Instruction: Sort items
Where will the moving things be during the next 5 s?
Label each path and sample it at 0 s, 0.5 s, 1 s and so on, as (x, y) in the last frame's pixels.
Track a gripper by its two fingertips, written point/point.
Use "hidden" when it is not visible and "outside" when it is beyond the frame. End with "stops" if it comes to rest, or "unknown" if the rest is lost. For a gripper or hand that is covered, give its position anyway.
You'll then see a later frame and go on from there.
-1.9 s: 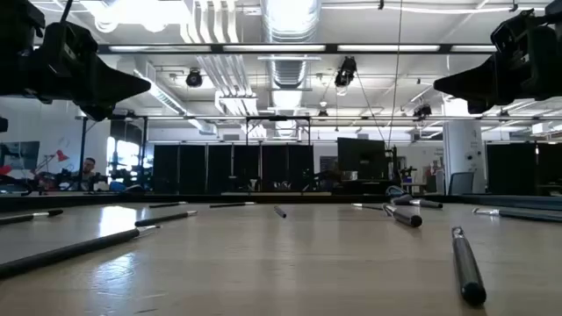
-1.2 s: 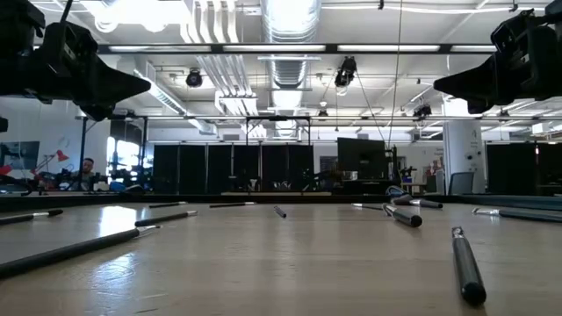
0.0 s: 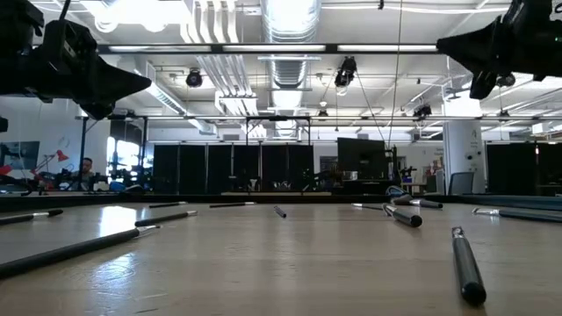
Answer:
black brush with silver ferrule: (523, 215) (523, 215) (523, 215) (523, 215) (522, 214) (511, 186) (510, 118) hidden hidden hidden hidden
robot's left gripper: (147, 91)/(147, 91) (147, 84)/(147, 84) (148, 90)/(148, 90) (148, 93)/(148, 92) (148, 93)/(148, 93) (148, 94)/(148, 94) (148, 94)/(148, 94) (148, 95)/(148, 95) (149, 98)/(149, 98) stops
robot's right gripper: (436, 43)/(436, 43) (413, 95)/(413, 96) (469, 166)/(470, 167) (475, 201)/(490, 202) (471, 219)/(476, 219) (444, 182)/(444, 182) (452, 81)/(452, 81) outside outside outside outside

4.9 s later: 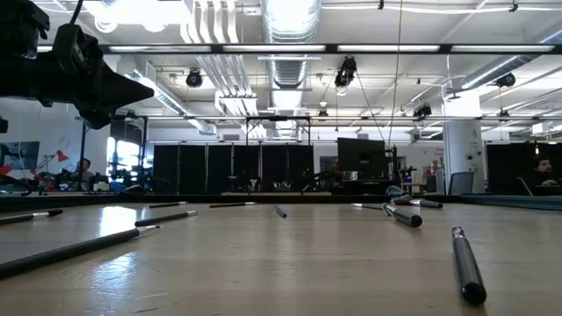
thin black brush: (233, 205) (233, 205) (233, 205) (233, 205) (233, 205) (233, 205) (233, 205) (233, 205) (218, 205) (216, 183) (238, 116)
robot's left gripper: (149, 102)/(149, 102) (149, 102)/(149, 102) (148, 100)/(148, 100) (150, 100)/(150, 100) (166, 118)/(166, 118) (205, 150)/(205, 150) (235, 172)/(239, 171) (231, 198)/(236, 198) (219, 203)/(219, 203) (215, 177)/(215, 177) (243, 105)/(243, 105)
robot's right gripper: outside outside outside (423, 20)/(423, 20) (353, 79)/(353, 79) (352, 87)/(352, 87) (353, 90)/(353, 90) (353, 91)/(353, 91) (353, 91)/(353, 91) (354, 92)/(354, 92) (338, 69)/(339, 71)

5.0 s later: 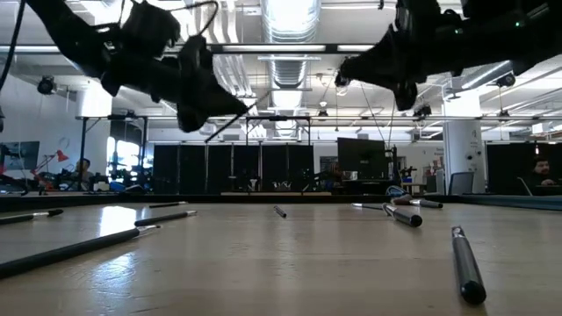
thin black brush: (238, 116) (249, 73) (304, 134) (360, 194) (413, 244) (450, 249) (453, 247) (435, 247) (351, 157) (271, 78) (243, 74)
robot's left gripper: (243, 105)/(243, 105) (254, 61)/(254, 61) (256, 55)/(256, 55) (255, 56)/(255, 56) (238, 87)/(238, 87) (223, 81)/(223, 81) (215, 95)/(213, 91) (210, 110)/(208, 101) (204, 114)/(202, 99) (221, 77)/(217, 48) (217, 93)/(215, 64)
robot's right gripper: (338, 69)/(339, 71) (283, 48)/(288, 62) (264, 38)/(269, 50) (259, 51)/(259, 51) (311, 83)/(311, 84) (432, 143)/(418, 150) (468, 217)/(450, 216) (473, 242)/(459, 240) (429, 184)/(429, 184) (332, 85)/(332, 85) (307, 76)/(307, 76)

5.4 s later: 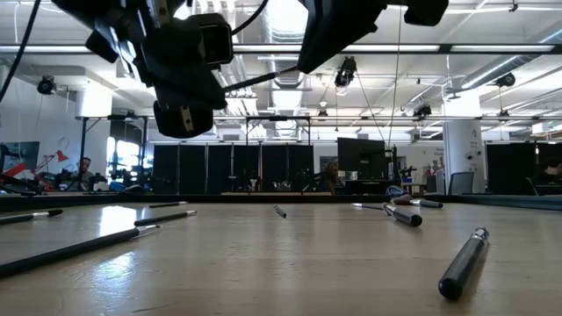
thin black brush: (244, 84) (237, 77) (277, 26) (316, 20) (356, 14) (380, 11) hidden hidden hidden hidden hidden
robot's left gripper: (219, 103)/(218, 102) (238, 89)/(238, 88) (286, 39)/(286, 38) (309, 33)/(308, 32) (309, 41)/(307, 33) (306, 53)/(302, 37) (306, 58)/(303, 42) (306, 59)/(303, 43) (306, 62)/(303, 46) (306, 64)/(303, 48) (306, 70)/(303, 53)
robot's right gripper: (305, 68)/(305, 68) (328, 65)/(327, 66) (298, 2)/(304, 22) outside outside outside outside outside outside outside outside

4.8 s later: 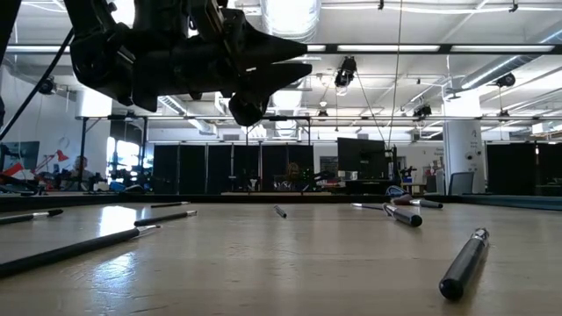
black brush with dark bristles: (25, 218) (25, 218) (25, 218) (25, 218) (25, 218) (25, 218) (86, 168) (148, 119) (210, 71) (276, 24) (254, 16)
robot's left gripper: (306, 69)/(303, 53) (306, 72)/(303, 55) (302, 94)/(301, 89) (224, 119)/(224, 119) (79, 157)/(79, 157) (42, 198)/(54, 198) (49, 216)/(52, 216) (160, 128)/(160, 128) (234, 27)/(234, 27) outside outside
robot's right gripper: outside outside (428, 21)/(428, 21) (325, 50)/(325, 51) (332, 68)/(332, 68) (338, 68)/(338, 68) (337, 68)/(337, 68) (343, 59)/(343, 59) (340, 24)/(339, 25) outside outside

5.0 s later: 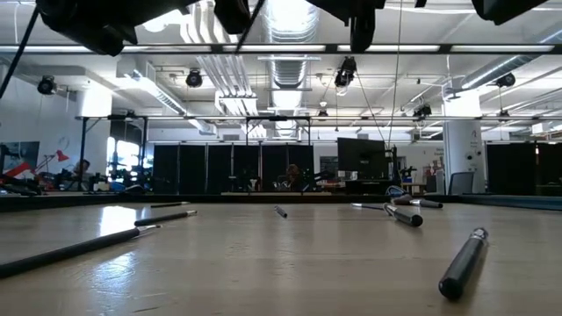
black brush with dark bristles: (254, 16) (237, 16) (257, 18) (259, 16) (323, 13) hidden hidden hidden hidden hidden hidden
robot's left gripper: outside outside outside outside outside (246, 1)/outside (245, 11)/(243, 3) (245, 24)/(244, 17) (234, 42)/(234, 41) (235, 60)/(235, 59) (226, 69)/(226, 69)
robot's right gripper: outside outside outside outside outside outside outside outside outside outside (398, 78)/(398, 78)

